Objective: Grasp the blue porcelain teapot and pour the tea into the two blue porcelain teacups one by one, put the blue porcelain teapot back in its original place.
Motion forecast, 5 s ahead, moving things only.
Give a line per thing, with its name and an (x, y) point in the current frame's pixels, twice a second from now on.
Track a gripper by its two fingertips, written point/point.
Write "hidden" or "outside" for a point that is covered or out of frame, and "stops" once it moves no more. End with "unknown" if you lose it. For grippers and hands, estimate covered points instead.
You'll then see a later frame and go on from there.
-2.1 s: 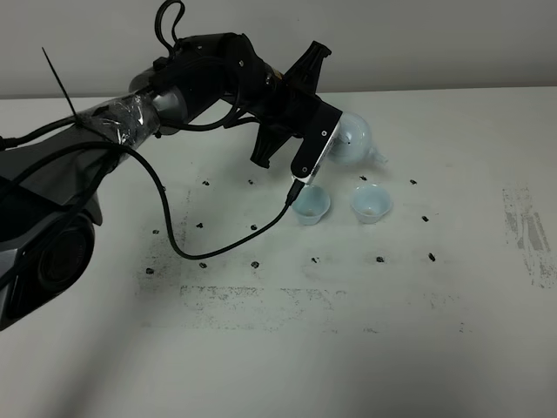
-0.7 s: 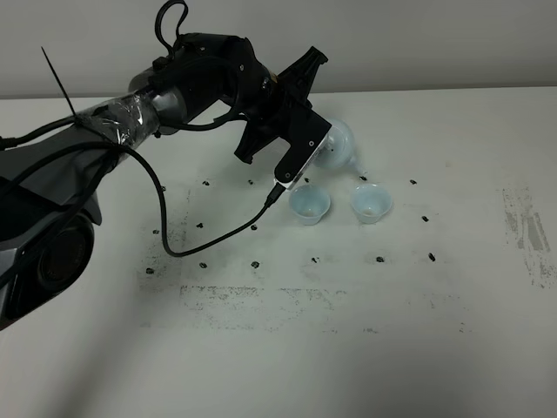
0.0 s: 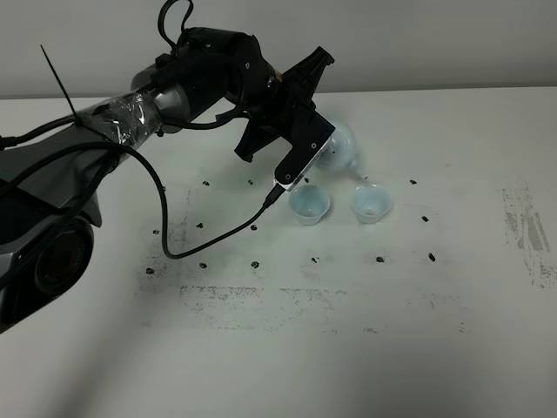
pale blue porcelain teapot: (332, 146) (330, 145) (331, 146) (334, 146) (335, 146) (335, 143) (337, 140) (340, 136) stops
black robot gripper: (305, 123)/(297, 132) (304, 122)/(296, 131) (307, 121)/(299, 130) (311, 121)/(303, 129) (313, 120)/(305, 128) (313, 118)/(305, 126) (315, 115)/(307, 123) (319, 111)/(311, 119) stops

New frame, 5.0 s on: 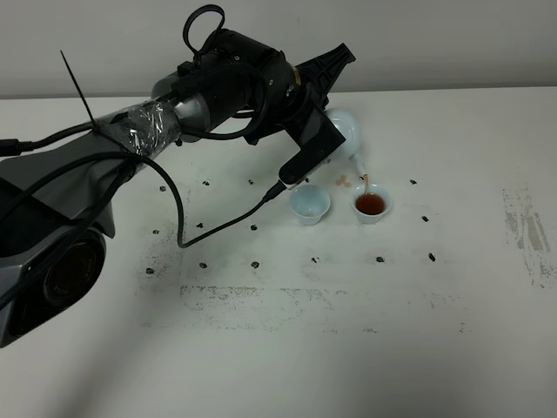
pale blue porcelain teapot: (339, 134) (339, 134) (342, 135) (348, 125) (351, 93) (380, 171) (399, 233) (392, 242) (384, 228) (340, 167) (317, 140)
black robot gripper: (318, 110)/(310, 118) (318, 110)/(310, 118) (319, 111)/(312, 119) (319, 107)/(314, 116) (314, 89)/(312, 100) (344, 168)/(344, 178) (366, 225)/(366, 235) (361, 234)/(360, 244) (351, 223)/(351, 233) (303, 168)/(306, 178) (279, 144)/(283, 153)

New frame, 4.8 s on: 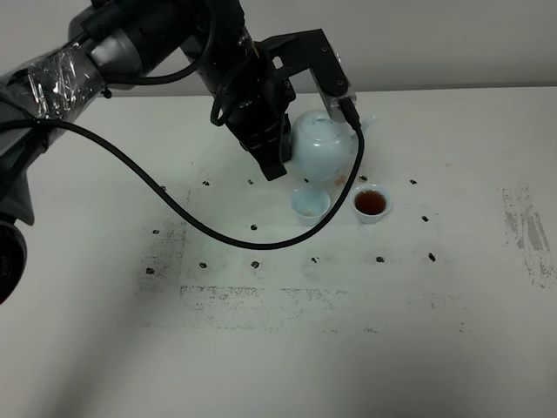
pale blue porcelain teapot: (321, 145) (307, 127) (252, 162) (216, 153) (223, 160) (231, 161) (238, 160) (251, 159) (254, 155) (258, 154) (261, 152)
black robot gripper: (284, 149)/(287, 159) (269, 133)/(273, 143) (217, 166)/(220, 176) (179, 154)/(181, 164) (189, 152)/(188, 162) (198, 148)/(196, 159) (207, 146)/(204, 156) (222, 142)/(218, 152) (227, 137)/(222, 146) (232, 133)/(226, 143) (236, 131)/(230, 140)

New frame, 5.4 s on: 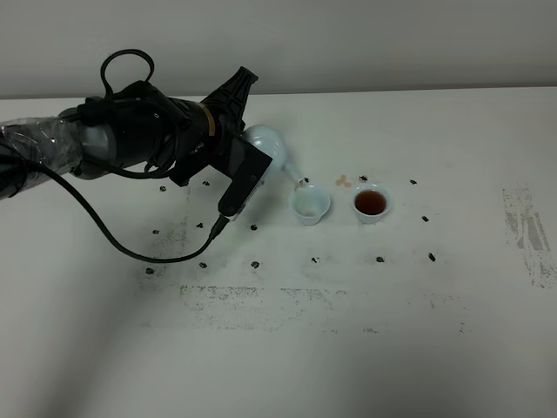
pale blue porcelain teapot: (262, 151) (263, 150) (273, 154) stops
black robot gripper: (238, 129)/(231, 138) (241, 127)/(234, 136) (251, 131)/(244, 139) stops

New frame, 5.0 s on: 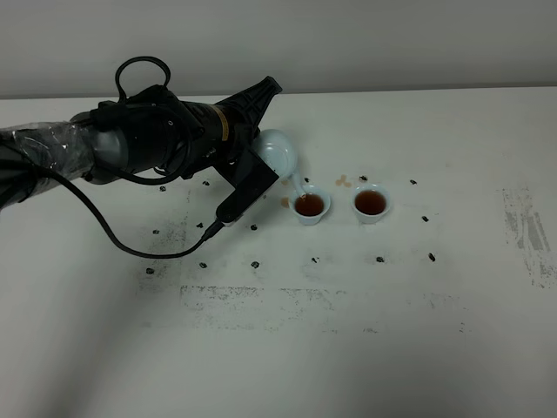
pale blue porcelain teapot: (272, 155) (272, 156) (273, 157) (256, 127) (218, 105) (210, 159) (221, 191) (190, 201) (152, 207) (135, 226) (142, 243)
black robot gripper: (254, 132)/(246, 138) (254, 132)/(246, 139) (252, 134)/(245, 142) (229, 114)/(225, 124) (191, 116)/(194, 125) (189, 182)/(197, 189) (201, 212)/(209, 219) (167, 223)/(175, 229) (124, 231)/(133, 237) (107, 251)/(116, 256) (114, 269)/(124, 273)

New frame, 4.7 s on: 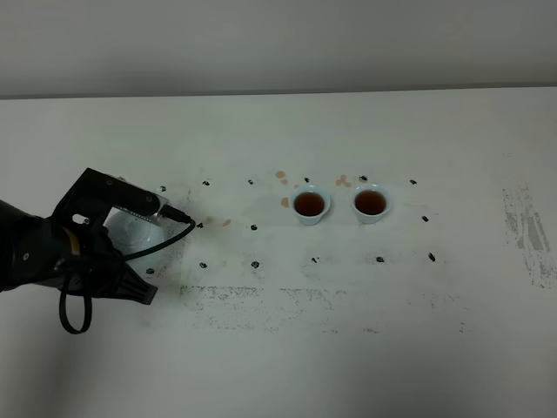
pale blue porcelain teapot: (134, 238) (147, 247) stops
black robot gripper: (106, 264)/(116, 268) (120, 272)/(130, 277) (124, 271)/(134, 275) (124, 273)/(134, 278) (113, 276)/(138, 283) (97, 280)/(143, 291) outside outside outside outside outside

